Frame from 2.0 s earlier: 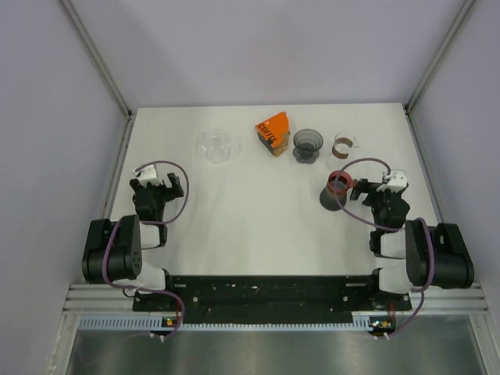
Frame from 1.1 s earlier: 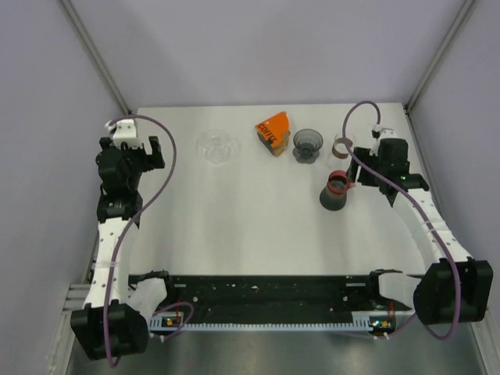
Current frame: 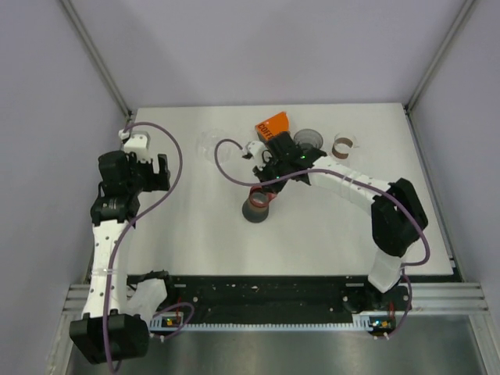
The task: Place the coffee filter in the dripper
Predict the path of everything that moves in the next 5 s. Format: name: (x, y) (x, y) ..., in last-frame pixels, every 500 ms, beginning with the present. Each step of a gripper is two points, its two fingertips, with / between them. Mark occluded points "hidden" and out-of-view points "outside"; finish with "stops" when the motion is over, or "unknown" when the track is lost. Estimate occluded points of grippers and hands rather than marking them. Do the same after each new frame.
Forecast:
dark carafe with red rim: (258, 205) (241, 208) stops
clear dripper: (216, 146) (216, 146) (216, 146) (216, 146) (218, 147) (222, 141) (219, 148) (221, 153) (222, 163) (232, 177) (234, 189)
robot's left gripper: (142, 171)/(168, 173) (152, 168)/(173, 170) (184, 129)/(200, 133) (205, 122)/(217, 130) (207, 131)/(218, 138) (212, 129)/(212, 129) (204, 138)/(204, 138) (207, 141)/(207, 141) (200, 147)/(214, 145) (179, 136)/(201, 139) (180, 140)/(202, 142)
robot's right gripper: (264, 190)/(264, 189) (240, 195)/(243, 186) (256, 167)/(268, 150) (275, 171)/(290, 158) (274, 172)/(288, 159) (272, 171)/(286, 161) (248, 143)/(266, 137) (229, 146)/(237, 143) (231, 153)/(232, 152) (242, 171)/(243, 170) (243, 182)/(243, 182)

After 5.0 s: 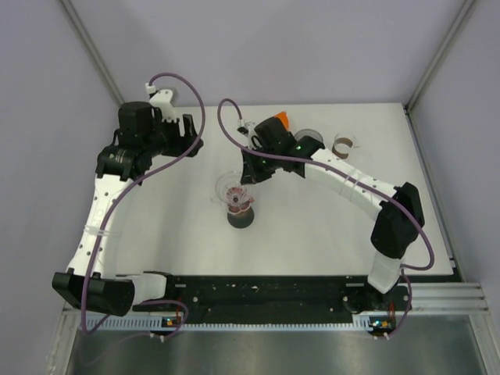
orange coffee filter box: (273, 134) (273, 134) (273, 134) (272, 134) (271, 134) (257, 144) (263, 138) (272, 141) (262, 150) (261, 153) (268, 156)
brown paper coffee filter: hidden hidden hidden hidden (278, 141) (264, 151) (272, 142) (276, 135) (265, 143) (263, 146) (271, 150)
robot's left gripper: (180, 140)/(202, 142) (181, 142)/(202, 144) (181, 143)/(202, 146) (181, 145)/(201, 148) (185, 147)/(204, 150) (185, 148)/(204, 151) (185, 148)/(204, 151) (198, 134)/(217, 138) (233, 131)/(251, 139) (237, 134)/(244, 138) (247, 143)/(247, 143)
robot's right gripper: (243, 182)/(243, 182) (237, 181)/(251, 174) (280, 121)/(298, 121) (288, 108)/(297, 112) (281, 118)/(288, 122) (267, 138)/(268, 138) (262, 133)/(263, 133) (273, 137)/(274, 137) (263, 155)/(263, 154) (260, 157)/(260, 156) (258, 163)/(260, 160)

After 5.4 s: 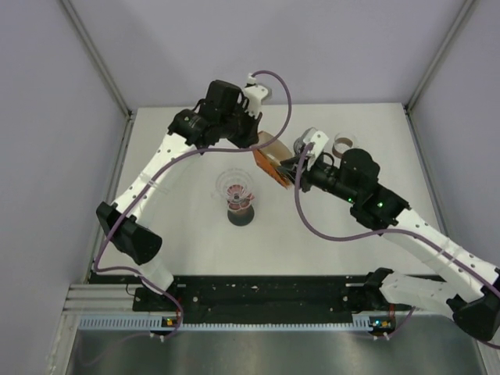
orange coffee filter box: (273, 159) (283, 170) (285, 173) (287, 175) (286, 177) (286, 179) (287, 179) (288, 179) stops
brown paper coffee filter: (277, 154) (289, 167) (292, 171) (293, 173) (293, 174) (293, 175) (294, 175) stops
robot's left gripper: (258, 141)/(258, 141) (275, 148)/(275, 148) (276, 152)/(276, 152) (277, 153)/(277, 153) stops
robot's right gripper: (278, 166)/(281, 162) (306, 180)/(306, 179) (300, 195)/(301, 194) (296, 193)/(297, 192) (291, 190)/(293, 189) (294, 191)/(295, 190) (291, 194)/(294, 192) (294, 190)/(296, 189) (290, 187)/(293, 186) (291, 184)/(292, 184) (300, 176)/(300, 176)

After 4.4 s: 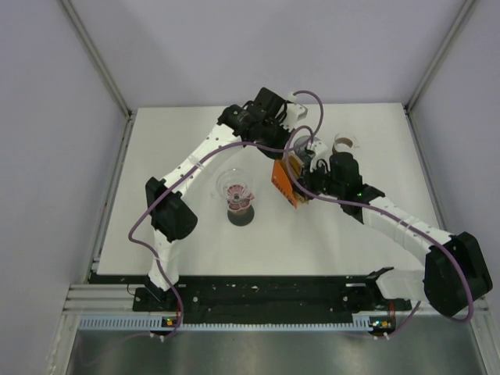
robot's right gripper: (290, 185)/(291, 185) (299, 176)/(300, 175) (297, 186)/(299, 184) (294, 189)/(298, 187) (300, 184)/(303, 183) (303, 195)/(307, 195) (301, 192)/(305, 192) (305, 195)/(309, 196) (304, 191)/(307, 192) (304, 189)/(307, 191) (301, 189)/(304, 190)

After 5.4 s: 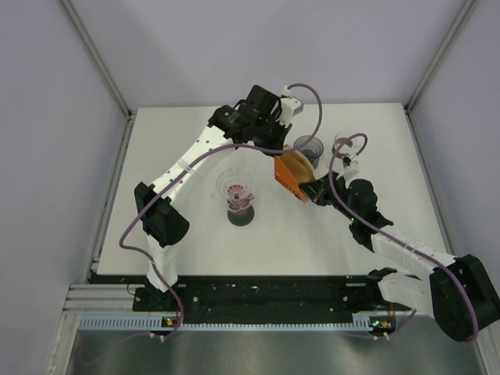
orange coffee filter box: (295, 173) (277, 149) (239, 135) (199, 159) (194, 178) stops
brown paper coffee filter: (300, 169) (297, 157) (290, 148) (270, 157) (255, 166) (243, 168) (237, 172) (235, 176) stops
robot's left gripper: (281, 153)/(281, 153) (268, 139)/(268, 139) (207, 105)/(207, 105) (179, 161)/(179, 161) (175, 170)/(179, 170) (169, 148)/(185, 152) (193, 154)/(208, 159) (208, 166)/(217, 169) (208, 160)/(220, 165) (214, 166)/(220, 169) (215, 173)/(218, 174)
robot's right gripper: (301, 183)/(301, 183) (306, 174)/(307, 173) (304, 154)/(304, 153) (278, 169)/(278, 169) (271, 175)/(271, 175) (258, 173)/(258, 172) (248, 181)/(249, 180) (244, 181)/(245, 180) (242, 178)/(243, 178) (242, 178)/(242, 177) (237, 170)/(246, 160)

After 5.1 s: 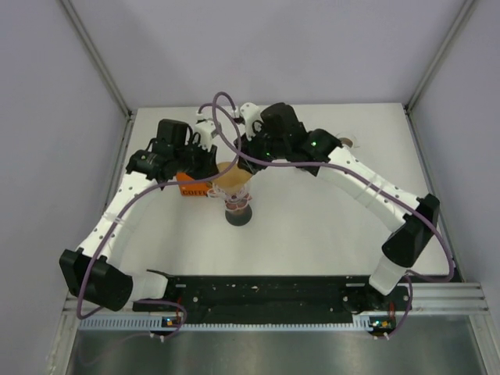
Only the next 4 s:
robot's left gripper: (215, 172)/(218, 173) (215, 174)/(219, 175) (209, 170)/(218, 174) (202, 172)/(211, 173) (198, 181)/(208, 181) (199, 184)/(211, 181) (207, 184)/(218, 178) (204, 181)/(214, 175) (199, 181)/(210, 175)
robot's right gripper: (238, 165)/(246, 156) (234, 168)/(234, 167) (235, 185)/(235, 185) (235, 187)/(235, 186) (237, 189)/(237, 188) (233, 191)/(234, 190) (233, 191)/(233, 191) (228, 189)/(229, 188) (226, 189)/(226, 188)

